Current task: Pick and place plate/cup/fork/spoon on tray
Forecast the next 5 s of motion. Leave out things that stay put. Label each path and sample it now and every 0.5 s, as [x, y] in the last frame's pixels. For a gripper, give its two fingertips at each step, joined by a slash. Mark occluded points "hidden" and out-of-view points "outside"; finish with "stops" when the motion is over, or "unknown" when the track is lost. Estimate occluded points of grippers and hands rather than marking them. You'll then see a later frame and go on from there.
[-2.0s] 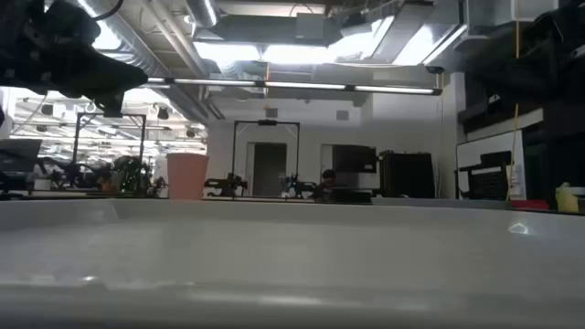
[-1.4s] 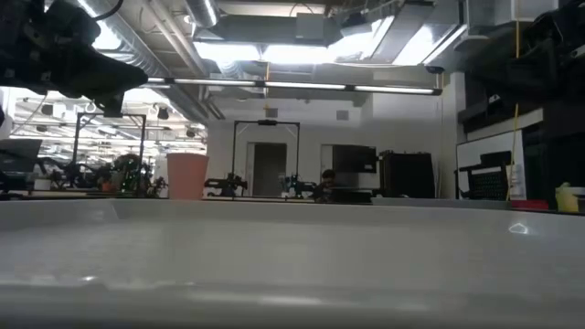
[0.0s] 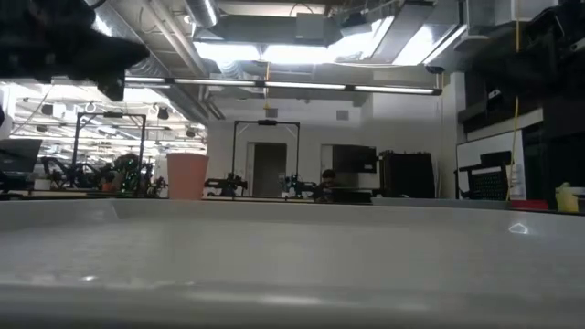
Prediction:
robot's left gripper: [145, 45]/[142, 42] [153, 44]/[152, 42] [162, 84]/[161, 84] [161, 82]/[160, 80] [163, 87]/[163, 84] [158, 54]/[151, 44] [169, 65]/[168, 57] [187, 77]/[192, 76] [205, 122]/[211, 120] [205, 150]/[211, 150] [197, 160]/[204, 161]
robot's right gripper: [468, 73]/[466, 74] [468, 68]/[466, 70] [478, 20]/[476, 22] [468, 39]/[466, 40] [457, 56]/[451, 65] [464, 48]/[453, 64] [463, 49]/[453, 64] [463, 49]/[453, 64] [462, 55]/[452, 70] [461, 62]/[451, 77] [460, 67]/[451, 81]

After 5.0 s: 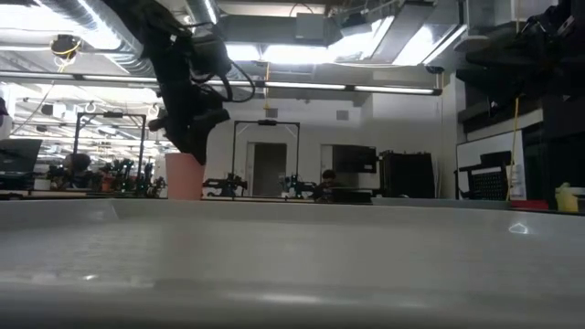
pink ribbed cup: [185, 180] [185, 177] [211, 111] [165, 139] [147, 152] [146, 155] [148, 156] [151, 156] [153, 156] [154, 161] [154, 161]
robot's left gripper: [197, 160]/[204, 161] [203, 164]/[204, 164] [226, 89]/[226, 89] [177, 121]/[177, 121] [171, 137]/[172, 135] [170, 137]/[172, 135] [174, 137]/[176, 134] [175, 135]/[179, 129] [178, 136]/[183, 128] [208, 91]/[213, 78] [172, 66]/[162, 47]
robot's right gripper: [460, 67]/[451, 81] [460, 67]/[451, 81] [460, 66]/[451, 81] [460, 74]/[450, 88] [459, 79]/[450, 93] [459, 79]/[450, 93] [459, 79]/[450, 93] [459, 79]/[450, 93] [459, 79]/[450, 93] [459, 79]/[450, 93] [465, 44]/[454, 61]

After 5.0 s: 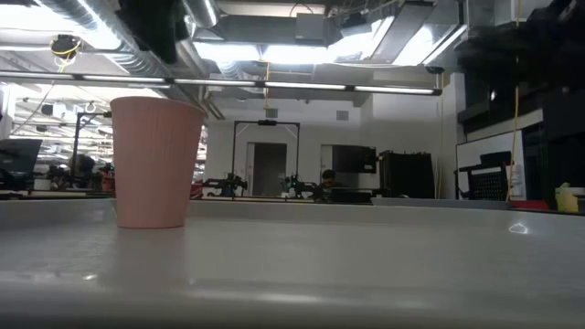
blue plate: [440, 207] [440, 207] [440, 207] [440, 207] [440, 207] [443, 207] [433, 194] [383, 98] [374, 78] [377, 82] [378, 95]
robot's left gripper: [172, 66]/[162, 47] outside [142, 10]/outside [148, 6]/outside [147, 6]/outside [147, 7]/outside [149, 14]/[133, 1] [133, 11]/outside [116, 36]/[91, 21] [107, 70]/[84, 57] [109, 69]/[86, 56]
robot's right gripper: [465, 44]/[454, 61] outside/[470, 3] [407, 92]/[410, 89] [426, 181]/[430, 179] [403, 205]/[410, 202] [409, 218]/[414, 212] [406, 204]/[406, 203] [344, 47]/[344, 48] outside outside [568, 141]/[551, 139]

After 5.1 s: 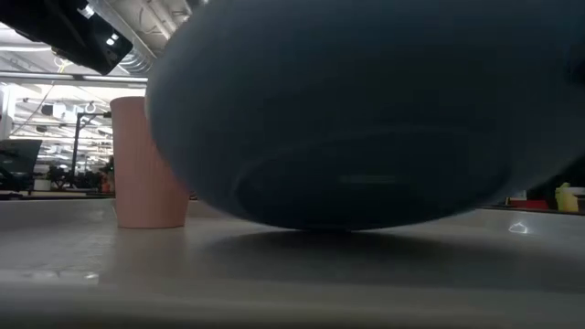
blue plate: [377, 101] [362, 228] stops
robot's left gripper: [109, 69]/[86, 56] [109, 69]/[86, 56] [112, 62]/[92, 46] [112, 56]/[93, 37] [112, 60]/[92, 43] stops
robot's right gripper: [545, 144]/[520, 139] [535, 153]/[502, 147] [369, 57]/[366, 50] [285, 150]/[290, 149] [301, 169]/[305, 169] [335, 175]/[338, 175] [324, 170]/[332, 167] [280, 149]/[295, 149] [311, 200]/[326, 198] [322, 224]/[336, 223] [325, 209]/[331, 207]

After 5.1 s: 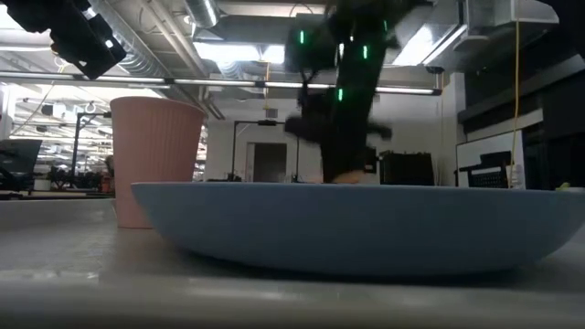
wooden-handled fork: [337, 183] [435, 122] [556, 122] hidden [577, 241] stops
robot's left gripper: [111, 61]/[93, 43] [111, 61]/[94, 41] [109, 62]/[93, 41] [109, 62]/[92, 41] [109, 62]/[94, 41] [110, 62]/[94, 42] [111, 62]/[96, 42] [125, 66]/[111, 50] [137, 67]/[122, 57] [143, 65]/[130, 55] [155, 66]/[147, 59]
robot's right gripper: [323, 182]/[328, 181] [390, 110]/[398, 110] [570, 220]/outside outside [574, 236]/outside [543, 195]/[576, 197] [404, 0]/[419, 8] [360, 32]/[372, 25] [452, 128]/[466, 123] [456, 155]/[470, 155] [447, 181]/[460, 185]

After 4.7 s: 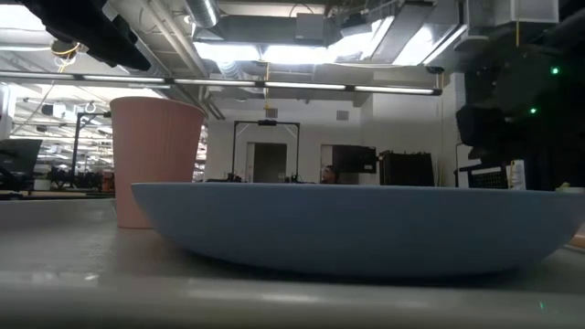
robot's left gripper: [150, 65]/[139, 58] [155, 66]/[147, 59] [154, 66]/[147, 59] [154, 67]/[147, 59] [155, 67]/[148, 59] [155, 67]/[148, 59] [154, 68]/[147, 61] [155, 67]/[147, 59] [160, 63]/[156, 54] [148, 63]/[143, 48] [152, 58]/[147, 43]
robot's right gripper: [461, 161]/[476, 163] [422, 176]/[430, 179] [398, 163]/[402, 162] [397, 152]/[399, 151] [419, 127]/[417, 128] [462, 77]/[450, 83] [461, 98]/[453, 104] [456, 103]/[450, 108] stops

